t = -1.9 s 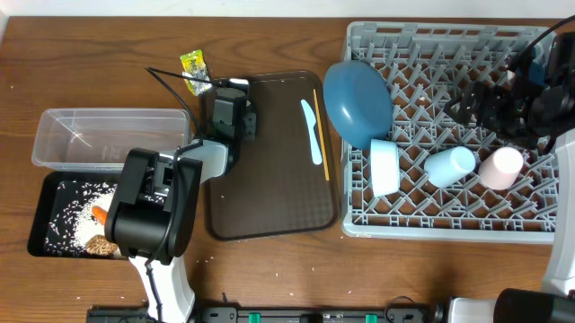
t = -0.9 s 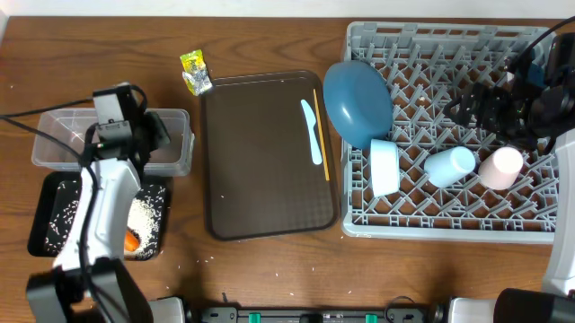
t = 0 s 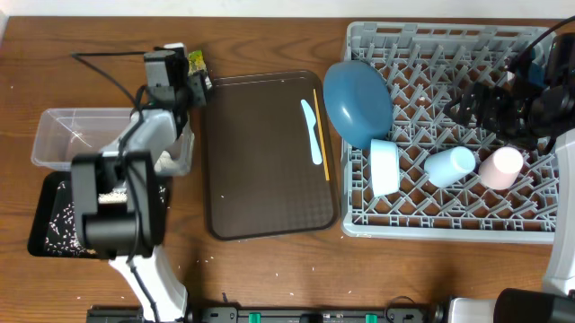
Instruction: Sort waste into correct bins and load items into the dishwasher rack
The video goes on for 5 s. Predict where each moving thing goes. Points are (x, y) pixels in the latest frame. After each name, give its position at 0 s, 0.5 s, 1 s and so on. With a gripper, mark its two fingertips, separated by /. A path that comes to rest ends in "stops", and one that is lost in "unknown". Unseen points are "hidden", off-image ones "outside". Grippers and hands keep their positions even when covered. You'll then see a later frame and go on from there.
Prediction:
yellow snack wrapper: (195, 72) (200, 71) (195, 71) (172, 71) hidden (109, 146) stops
light blue plastic knife: (311, 132) (311, 132) (311, 132) (311, 132) (311, 132) (311, 132) (311, 132) (306, 132) (301, 133) (296, 133) (288, 132)
left gripper: (176, 81)/(203, 75) (187, 74)/(204, 71) (183, 74)/(191, 72) (153, 82)/(160, 82) (116, 115)/(126, 119) (125, 123)/(149, 132) (218, 109)/(242, 113) (254, 111)/(274, 114) (275, 118)/(290, 121) (292, 124)/(302, 127) (287, 124)/(294, 126)

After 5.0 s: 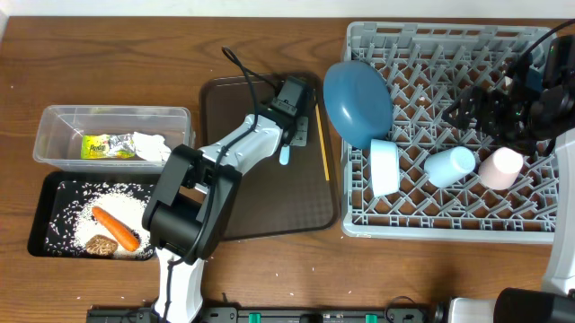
light blue plastic knife: (288, 132) (273, 127) (276, 132) (278, 136) (280, 140) (280, 140) (280, 140) (279, 142) (282, 144) (281, 143) (277, 139)
left gripper: (287, 124)/(294, 126) (270, 117)/(278, 118) (232, 120)/(240, 126) (194, 124)/(203, 134) (156, 127)/(166, 142) (148, 135)/(159, 151) stops
right gripper: (456, 126)/(445, 113) (456, 126)/(445, 113) (400, 127)/(398, 118) (344, 129)/(351, 122) (287, 131)/(304, 127) (272, 137)/(289, 134) (273, 139)/(286, 137) (274, 138)/(284, 136) (272, 132)/(289, 129) (268, 136)/(285, 131) (269, 133)/(280, 129)

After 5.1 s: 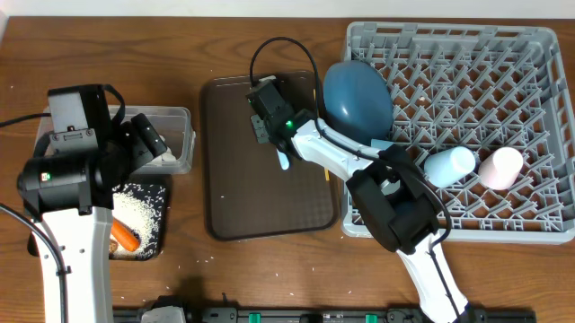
light blue plastic knife: (276, 138) (282, 148) (285, 153) stops
right gripper: (270, 132)/(279, 129) (271, 132)/(282, 128) (276, 130)/(293, 124) (276, 154)/(290, 146) (277, 155)/(285, 150) (277, 153)/(284, 148) (275, 149)/(291, 140) (281, 163)/(296, 154) (285, 170)/(295, 162) (284, 168)/(291, 163) (281, 162)/(294, 155)

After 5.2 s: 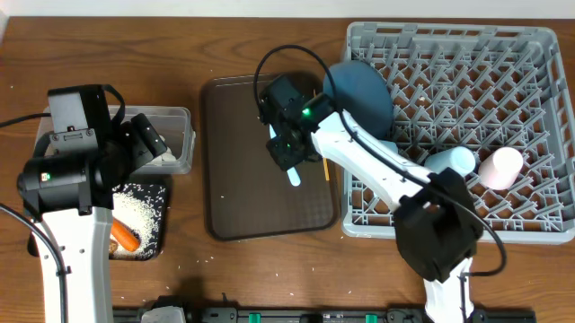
light blue plastic knife: (283, 155) (278, 155) (275, 155) (273, 158) (272, 160) (270, 161) (264, 161) (261, 163) (265, 161) (268, 161) (270, 161)
right gripper: (279, 158)/(296, 151) (278, 163)/(292, 157) (276, 165)/(289, 160) (273, 166)/(284, 163) (270, 167)/(281, 165) (268, 167)/(278, 165) (262, 167)/(272, 165) (257, 168)/(267, 166) (260, 167)/(270, 163) (262, 166)/(272, 162) (267, 166)/(275, 162)

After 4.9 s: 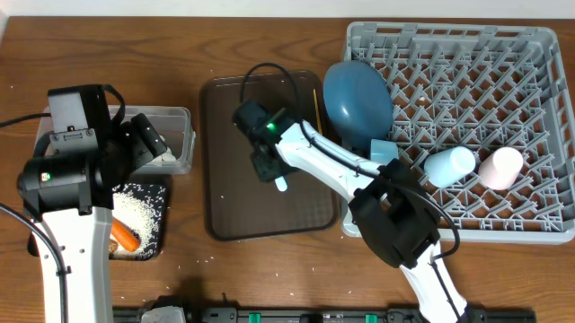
light blue plastic knife: (269, 161) (261, 160) (258, 160) (254, 167) hidden hidden (270, 156) (270, 158) (274, 156) (276, 156) (273, 159)
right gripper: (265, 166)/(274, 162) (260, 167)/(268, 163) (258, 168)/(266, 163) (251, 178)/(262, 172) (245, 179)/(255, 172) (243, 177)/(252, 170) (260, 166)/(268, 159) (268, 164)/(276, 156) (272, 162)/(279, 154) (275, 161)/(281, 154) (277, 166)/(283, 159)

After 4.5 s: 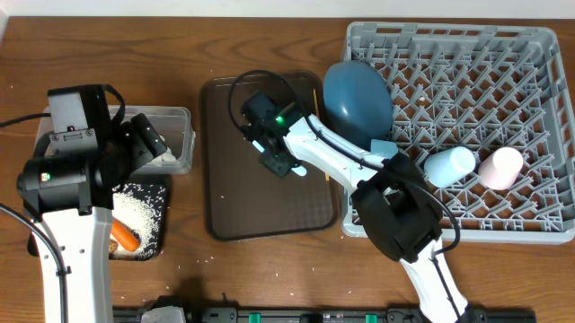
light blue plastic knife: (276, 156) (272, 160) (272, 159) (274, 157) (274, 160) (270, 165) (268, 169) (267, 170) (266, 170) (270, 164) (273, 158)
right gripper: (275, 161)/(281, 154) (277, 167)/(283, 160) (277, 167)/(283, 160) (277, 164)/(283, 157) (281, 172)/(289, 163) (282, 176)/(288, 168) (280, 179)/(285, 171) (276, 179)/(280, 172) (271, 179)/(276, 172) (275, 173)/(280, 166) (299, 145)/(306, 139)

